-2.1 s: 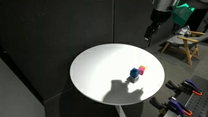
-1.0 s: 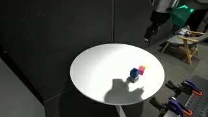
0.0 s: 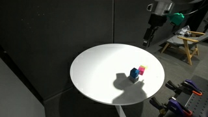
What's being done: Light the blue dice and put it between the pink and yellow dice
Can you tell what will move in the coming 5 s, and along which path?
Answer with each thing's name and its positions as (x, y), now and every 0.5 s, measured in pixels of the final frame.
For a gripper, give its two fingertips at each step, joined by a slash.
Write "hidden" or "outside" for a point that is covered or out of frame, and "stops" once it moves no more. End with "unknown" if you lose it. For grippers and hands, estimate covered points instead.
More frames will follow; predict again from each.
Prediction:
gripper: (150, 42)/(145, 46) (147, 46)/(142, 50) (147, 50)/(141, 53) (147, 52)/(140, 55) (147, 55)/(139, 58) (144, 57)/(136, 60) (141, 58)/(133, 61) (141, 59)/(133, 62) (140, 59)/(132, 63) (140, 61)/(133, 65) (141, 63)/(133, 67)

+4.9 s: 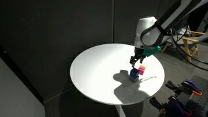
blue die: (135, 73) (135, 73) (135, 73) (135, 73) (135, 73) (135, 73) (135, 72) (136, 71) (137, 70) (138, 68) (141, 64)
gripper: (141, 63)/(133, 67) (140, 65)/(133, 69) (141, 66)/(134, 70) (141, 67)/(134, 72) (142, 68)/(135, 73) (142, 69)/(136, 74) (140, 71)/(136, 74) (140, 71)/(137, 74) (142, 68)/(138, 72) (143, 65)/(140, 69) (146, 61)/(142, 65)

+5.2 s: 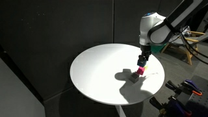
blue die: (142, 63) (144, 61) (147, 60) (147, 58) (144, 58) (143, 58) (142, 60) (142, 61) (143, 63) (144, 64) (144, 65)
gripper: (147, 61)/(143, 64) (150, 59)/(146, 62) (153, 58)/(149, 61) (153, 57)/(148, 60) (150, 56)/(145, 59) (147, 58)/(142, 60) (146, 59)/(142, 61) (147, 59)/(143, 62) (148, 61)/(144, 64) (149, 62)/(144, 65) (149, 61)/(142, 65)

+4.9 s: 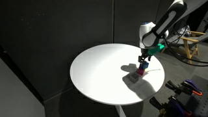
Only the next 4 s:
gripper: (149, 61)/(142, 65) (148, 60)/(141, 65) (146, 58)/(140, 62) (144, 56)/(138, 60) (148, 56)/(141, 60) (154, 54)/(147, 59) (158, 53)/(151, 58) (160, 51)/(152, 56) (160, 51)/(152, 56)

